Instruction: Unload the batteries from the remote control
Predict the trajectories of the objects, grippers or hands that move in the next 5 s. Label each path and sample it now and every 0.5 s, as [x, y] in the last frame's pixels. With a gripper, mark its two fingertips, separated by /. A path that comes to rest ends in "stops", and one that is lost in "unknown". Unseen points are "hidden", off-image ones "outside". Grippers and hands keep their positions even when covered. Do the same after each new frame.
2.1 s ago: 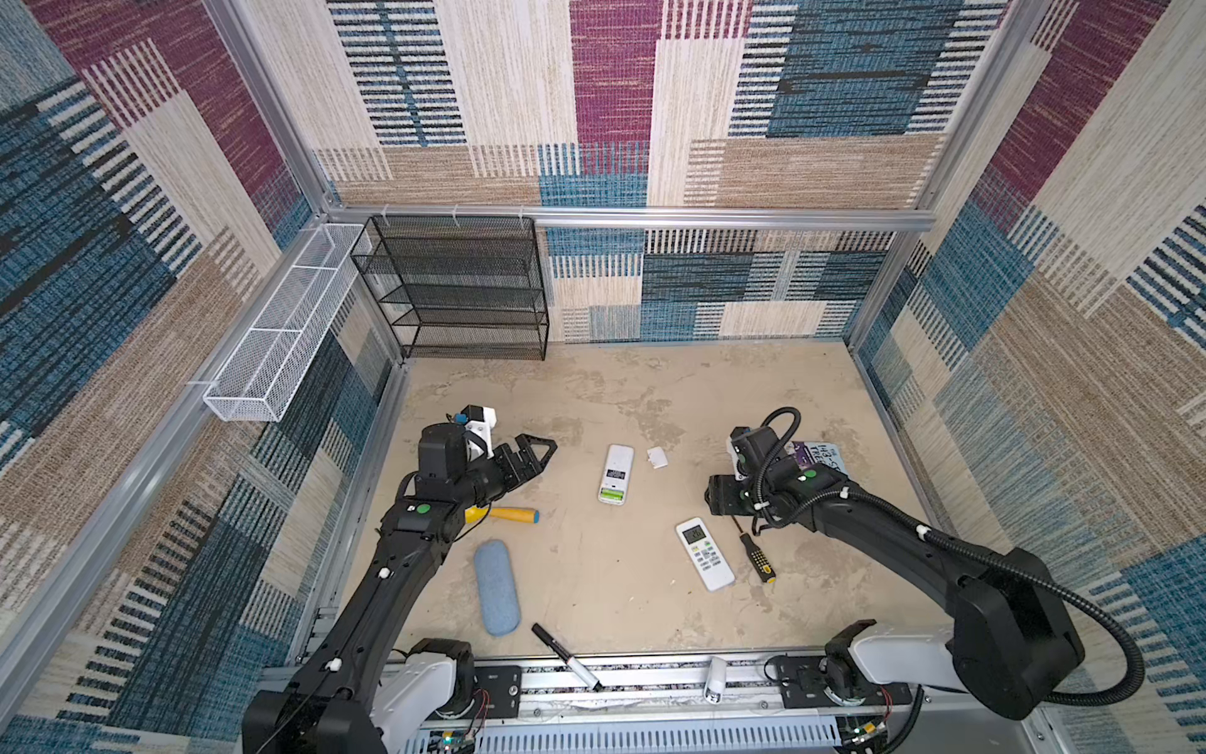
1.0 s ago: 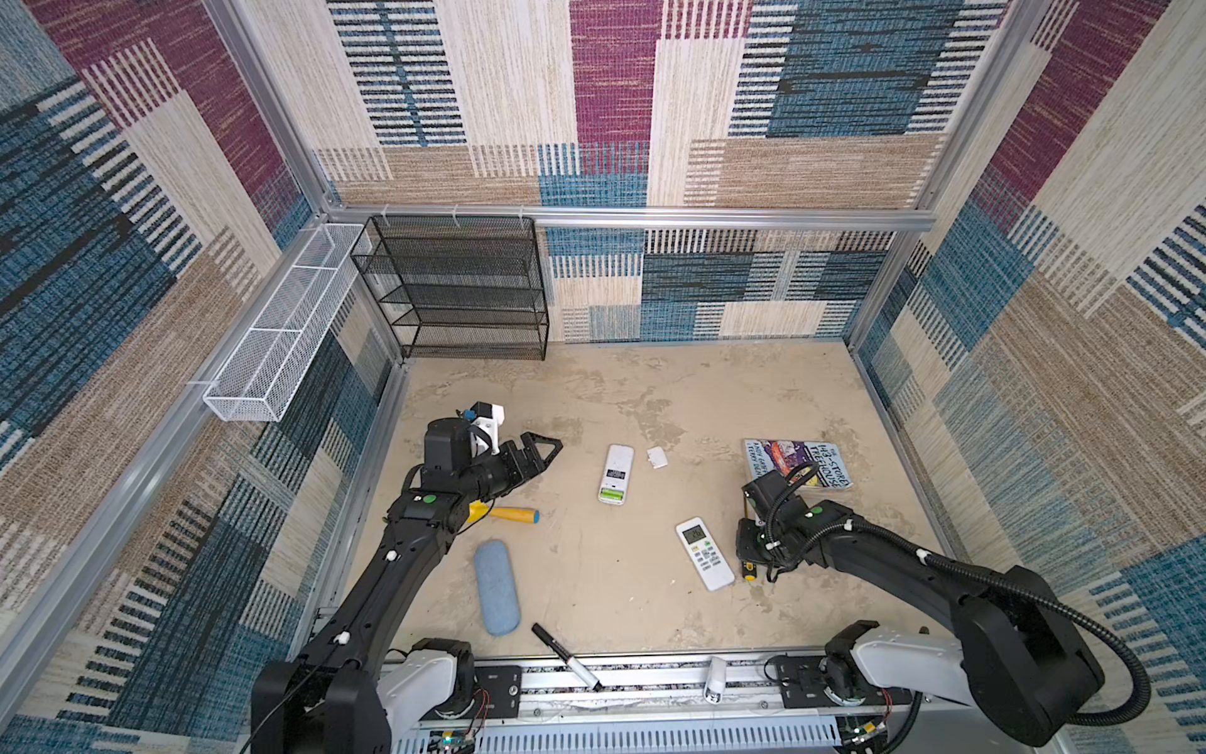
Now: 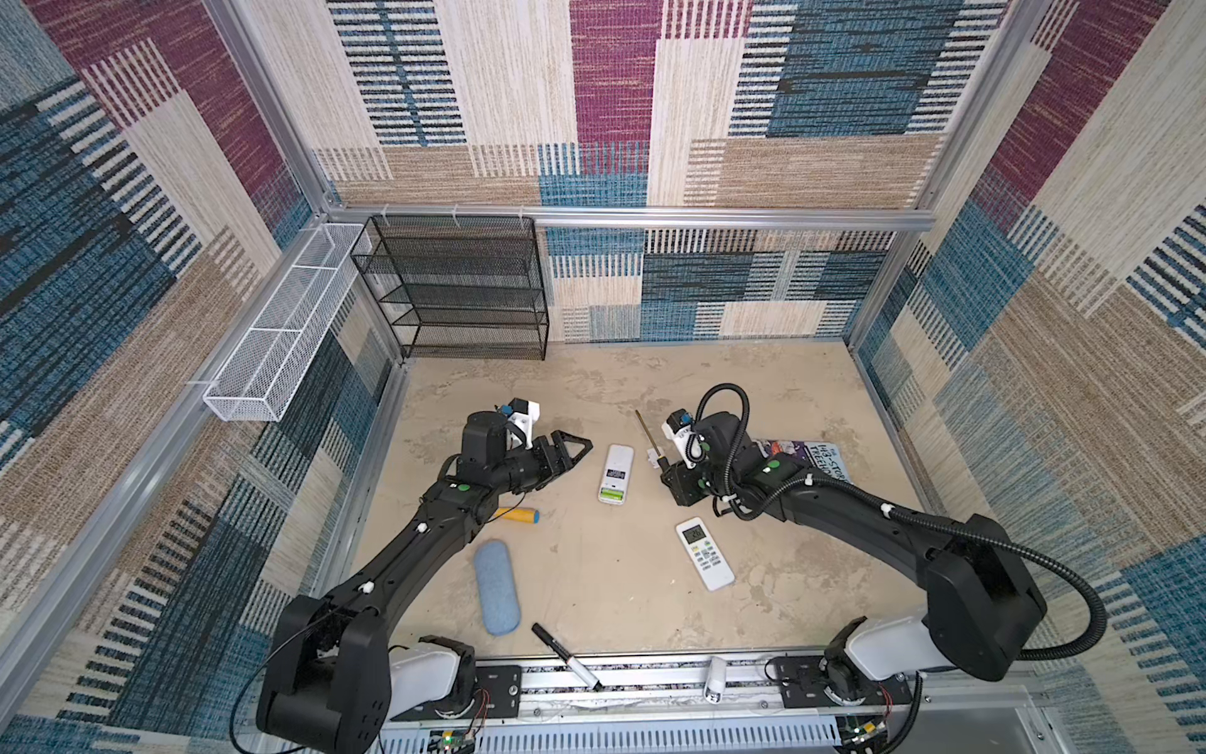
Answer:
black and yellow screwdriver: [658, 449] [635, 456] [633, 460] [632, 458] [620, 456] [620, 440] [620, 434] [621, 434] [622, 434] [650, 438] [670, 450]
robot's left gripper: [569, 459]/[590, 444] [602, 430]/[617, 420] [611, 427]/[617, 423] [614, 422]/[616, 420] [593, 420]/[594, 418] [589, 408]/[589, 406] [588, 404]/[588, 402] [587, 404]/[587, 402] [587, 409]/[588, 403] [564, 431]/[586, 408] [582, 453]/[613, 441]
robot's right gripper: [663, 478]/[672, 473] [637, 476]/[645, 470] [631, 477]/[639, 471] [633, 474]/[643, 466] [638, 445]/[676, 412] [638, 463]/[660, 430] [632, 455]/[646, 432] [630, 453]/[639, 437] [635, 450]/[641, 439] [670, 457]/[678, 447] [697, 476]/[705, 465]

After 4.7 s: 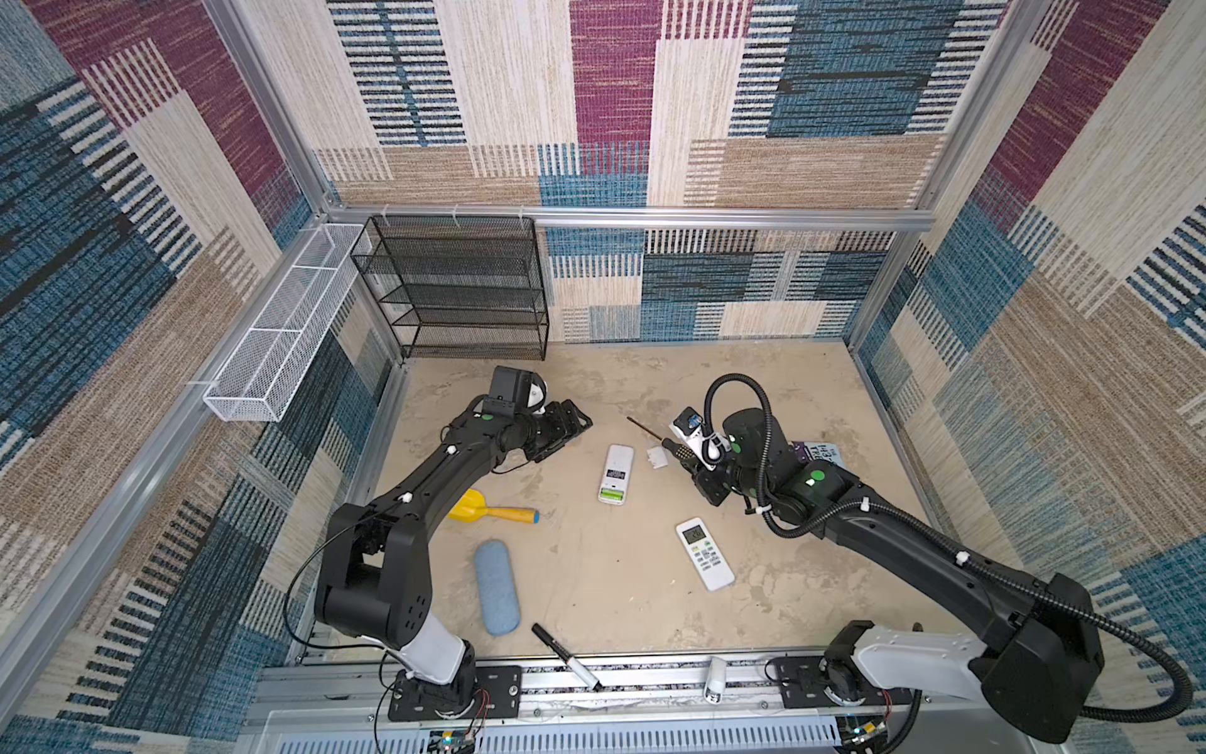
black and yellow screwdriver: [661, 439] [676, 456] [675, 468] [671, 479] [663, 489] [655, 499] stops
robot's left gripper: [565, 441]/[591, 423] [592, 457]/[625, 449] [603, 461]/[637, 458] [602, 466]/[631, 465] stops
robot's right gripper: [683, 464]/[691, 454] [697, 478]/[706, 468] [696, 487]/[704, 477] [691, 497]/[698, 486] [687, 520]/[692, 507] [677, 516]/[678, 502] stops

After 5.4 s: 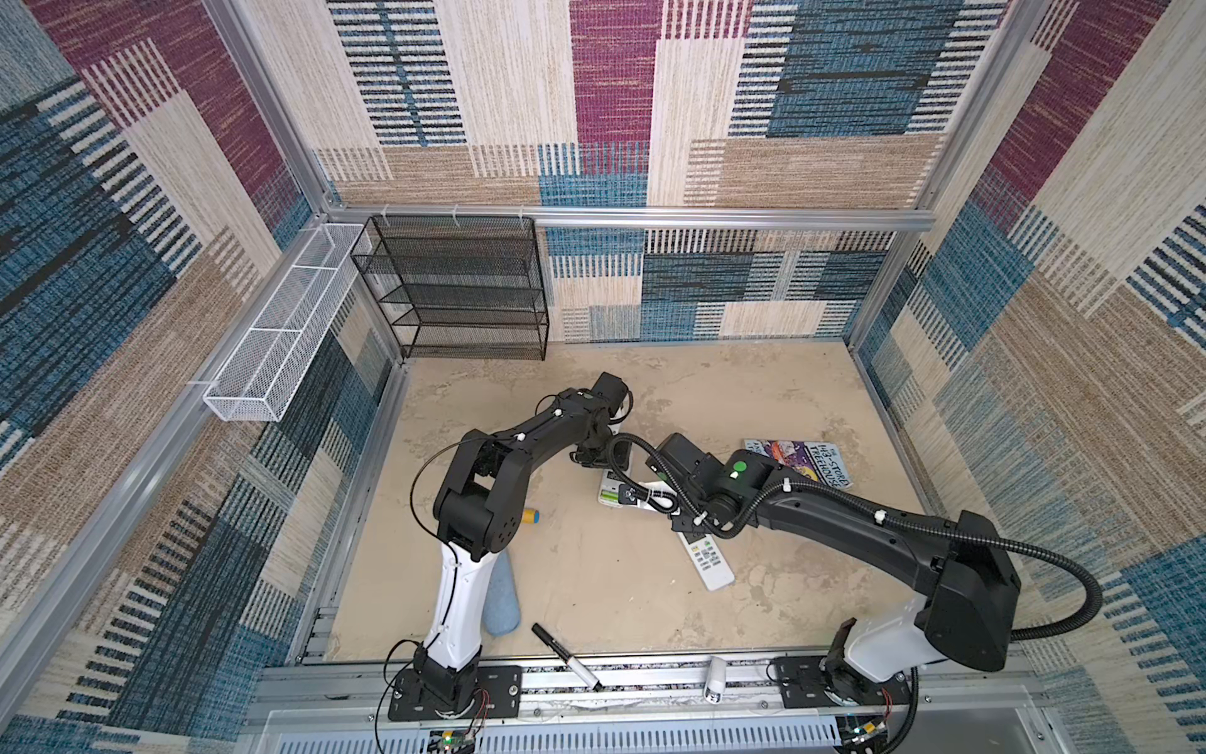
robot's right gripper: [677, 507]/[677, 493] [671, 506]/[671, 492] [675, 504]/[675, 490] [675, 505]/[675, 491] [675, 505]/[675, 491] [676, 512]/[677, 499] [668, 525]/[673, 513] [665, 535]/[672, 525] stops

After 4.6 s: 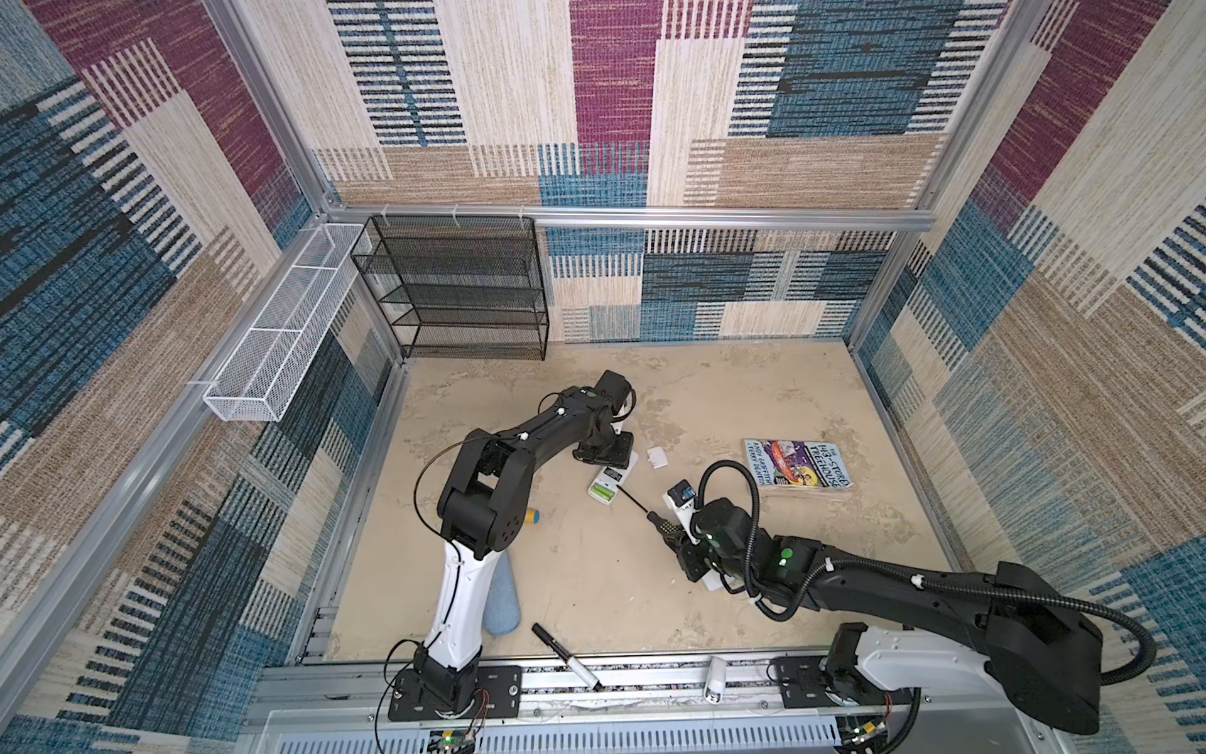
green battery: [599, 494] [599, 494] [607, 495] [616, 492] [630, 477] [626, 469] [624, 466] [624, 466] [624, 466] [626, 466] [633, 468]
green battery: [601, 490] [601, 490] [606, 491] [613, 489] [625, 478] stops
robot's left gripper: [605, 470]/[626, 473] [605, 470]/[627, 473] [601, 470]/[628, 473] [582, 463]/[617, 466] [558, 471]/[592, 472] [554, 484]/[586, 485] [554, 489]/[591, 490] [576, 496]/[611, 506] [582, 498]/[613, 512] stops
robot's right gripper: [665, 539]/[674, 532] [661, 540]/[670, 533] [665, 536]/[675, 529] [665, 534]/[675, 528] [660, 532]/[670, 525] [668, 519]/[679, 515] stops

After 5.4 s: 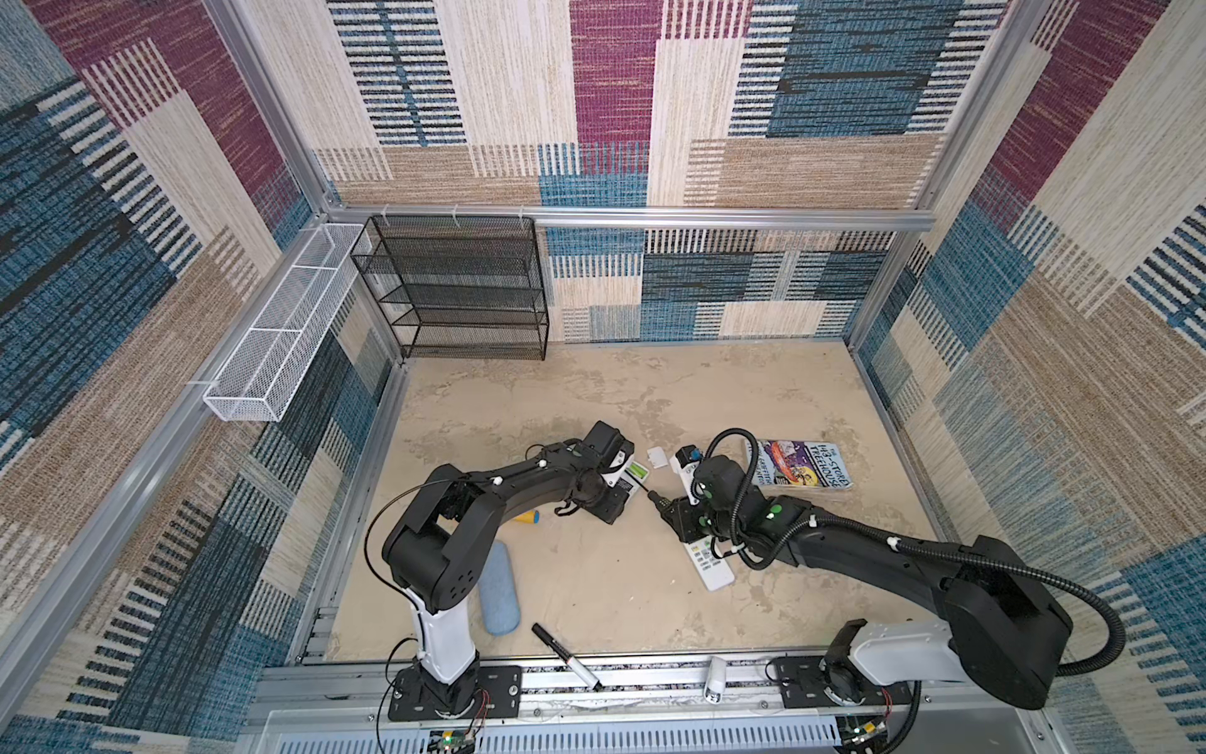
white remote with open battery compartment: [620, 488] [617, 492] [617, 495] [620, 500] [622, 505] [622, 507] [622, 507] [622, 507] [622, 507] [619, 515] [614, 526]
green battery: [639, 469] [636, 472] [635, 474] [637, 483] [639, 488] [639, 490] [639, 490] [639, 490] [639, 490] [636, 497] [633, 507]
green battery: [635, 473] [632, 476] [631, 477] hidden hidden hidden hidden hidden hidden hidden [629, 511]
robot's left gripper: [598, 502]/[620, 515] [596, 505]/[619, 517] [597, 508]/[619, 521] [598, 516]/[621, 529] [599, 521]/[621, 535] [599, 523]/[621, 537] [598, 523]/[621, 537] [598, 522]/[620, 537] [598, 523]/[621, 538] [596, 526]/[618, 541] [590, 535]/[613, 550]
robot's right gripper: [662, 514]/[672, 511] [668, 520]/[679, 517] [669, 520]/[680, 517] [671, 529]/[680, 526] stops

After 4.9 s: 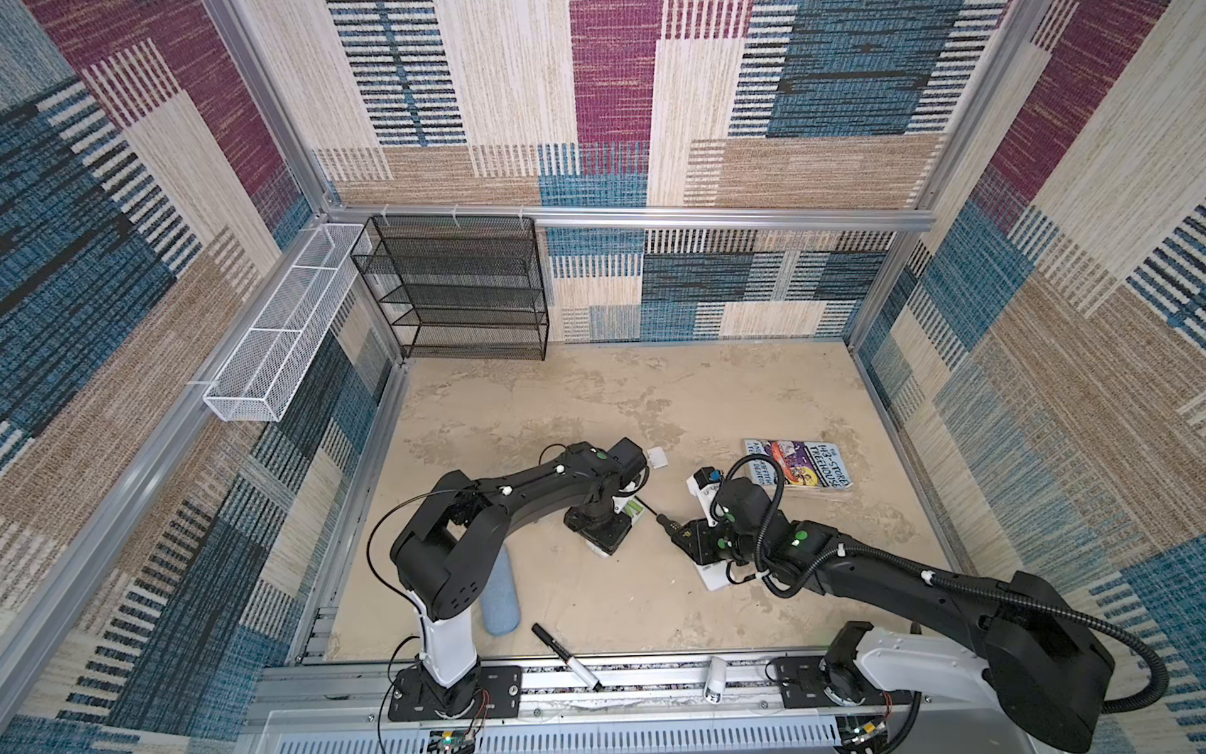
green battery: [633, 507] [631, 509] [630, 507] [629, 505] [632, 504] [633, 503] [638, 498] [658, 474] stops

